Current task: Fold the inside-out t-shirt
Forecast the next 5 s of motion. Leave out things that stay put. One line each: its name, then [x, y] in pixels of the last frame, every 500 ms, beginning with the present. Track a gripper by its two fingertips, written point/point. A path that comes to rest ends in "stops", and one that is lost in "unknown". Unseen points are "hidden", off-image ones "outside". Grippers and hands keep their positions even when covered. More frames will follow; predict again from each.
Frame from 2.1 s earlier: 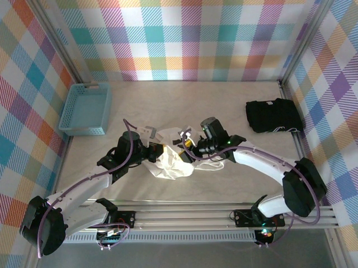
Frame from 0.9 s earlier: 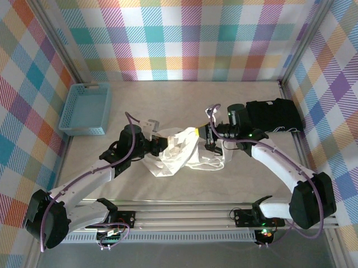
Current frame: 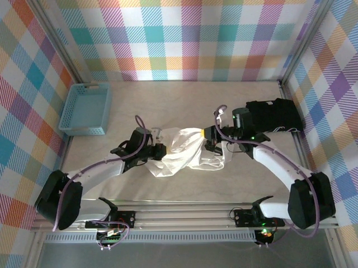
white t-shirt: [185, 151] [184, 153] [183, 153] [183, 153] [183, 153] [184, 151] [185, 149] [185, 152] [186, 153] [189, 158] [189, 159]
robot's left gripper: [165, 149]/[165, 149] [155, 151]/[157, 151] [161, 148]/[165, 149] [171, 147]/[175, 148] [176, 146]/[180, 147] [179, 141]/[179, 141] [164, 131]/[164, 131] [159, 141]/[159, 141] [173, 157]/[173, 157] [189, 189]/[190, 190] [169, 152]/[179, 157]
robot's right gripper: [203, 131]/[203, 131] [205, 141]/[205, 141] [205, 141]/[205, 141] [205, 141]/[205, 141] [204, 141]/[204, 141] [204, 140]/[204, 140] [208, 128]/[208, 128] [205, 136]/[205, 136] [210, 143]/[210, 143] [220, 163]/[224, 164] [209, 151]/[216, 151]

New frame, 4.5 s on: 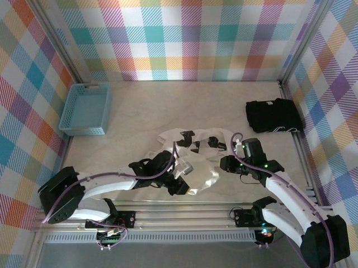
white t-shirt: [189, 158] [189, 159] [189, 159] [189, 159] [189, 159] [167, 135] [156, 134] [155, 140] [155, 140] [158, 134] [169, 126]
robot's left gripper: [189, 189]/[190, 190] [172, 154]/[181, 160] [146, 149]/[161, 148] [152, 139]/[165, 136] [165, 133]/[165, 133] [162, 93]/[162, 93] [157, 139]/[157, 139] [144, 138]/[144, 138] [143, 139]/[143, 139] [141, 130]/[142, 130] [144, 100]/[145, 100]
robot's right gripper: [220, 163]/[223, 164] [211, 152]/[218, 152] [196, 147]/[205, 145] [190, 134]/[201, 131] [193, 128]/[193, 128] [197, 95]/[199, 94] [187, 121]/[193, 118] [170, 122]/[180, 119] [174, 120]/[177, 120] [190, 98]/[190, 98] [216, 76]/[216, 76]

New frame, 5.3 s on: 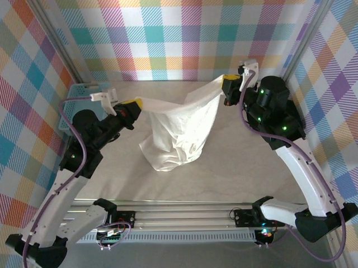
white t-shirt: [180, 126] [180, 126] [180, 137] [184, 138] [190, 134] [190, 134] [190, 133] [190, 137] [187, 150] [183, 156] [183, 154]
robot's left gripper: [140, 100]/[140, 100] [135, 100]/[136, 100] [150, 132]/[150, 132] [155, 85]/[166, 83] [163, 148]/[179, 152] [164, 165]/[176, 170] [168, 165]/[172, 167] [158, 139]/[158, 139] [145, 156]/[156, 159] [175, 149]/[189, 156] [184, 151]/[188, 153]
robot's right gripper: [224, 77]/[224, 77] [226, 80]/[226, 80] [219, 112]/[219, 112] [238, 87]/[238, 87] [219, 120]/[229, 121] [198, 152]/[209, 149] [199, 147]/[202, 146] [205, 128]/[205, 128] [200, 143]/[200, 143] stops

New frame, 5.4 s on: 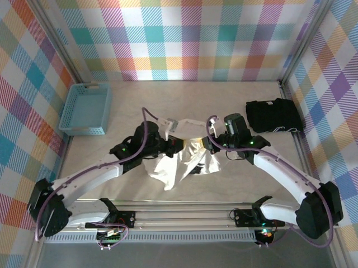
robot's left gripper: [184, 142]/[184, 142] [179, 140]/[179, 140] [178, 139]/[178, 139] [158, 131]/[159, 131] [156, 140]/[164, 142] [178, 151]/[183, 153] [186, 148]/[186, 148] [181, 137]/[181, 137] [170, 147]/[180, 148] [182, 148]/[184, 147] [178, 138]/[178, 138]
robot's right gripper: [203, 140]/[204, 140] [199, 148]/[206, 143] [190, 155]/[193, 154] [185, 152]/[185, 152] [185, 151]/[185, 151] [188, 151]/[188, 151] [189, 151]/[189, 151] [198, 142]/[198, 142] [197, 143]/[197, 143] [197, 145]/[197, 145] [203, 153]/[208, 150]

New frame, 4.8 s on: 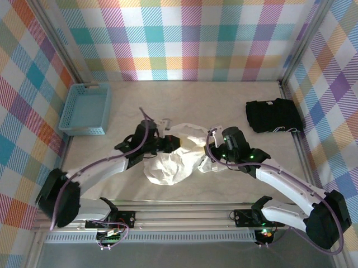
robot's left gripper: [181, 142]/[181, 142] [176, 142]/[176, 142] [175, 143]/[175, 143] [163, 139]/[163, 139] [154, 137]/[162, 140] [173, 145]/[178, 149] [178, 143]/[178, 143] [175, 134]/[175, 134] [177, 136]/[177, 136] [165, 133]/[171, 133] [165, 138]/[178, 141]
robot's right gripper: [205, 147]/[207, 146] [197, 153]/[204, 146] [184, 149]/[190, 143] [185, 138]/[185, 138] [183, 138]/[183, 138] [183, 137]/[183, 137] [184, 137]/[184, 137] [196, 137]/[203, 131] [176, 154]/[184, 144] [185, 144]/[185, 144] [189, 146]/[189, 146]

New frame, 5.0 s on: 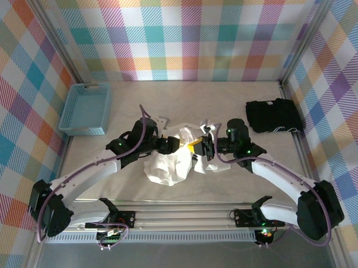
robot's left gripper: [165, 138]/[177, 141] [181, 142]/[184, 143] [181, 139]/[181, 139] [179, 137]/[179, 137] [178, 137]/[178, 137] [178, 138]/[178, 138] [178, 138]/[178, 138] [174, 135]/[174, 135] [174, 137]/[174, 137] [177, 137]/[177, 137] [174, 134]/[174, 134]
robot's right gripper: [189, 146]/[189, 146] [192, 147]/[192, 147] [201, 145]/[205, 142] [201, 151]/[205, 147] [184, 157]/[186, 154] [187, 146]/[191, 142] [183, 144]/[185, 142] [187, 144]/[187, 144] [182, 149]/[182, 149] [176, 147]/[176, 147] [181, 150]/[184, 146]

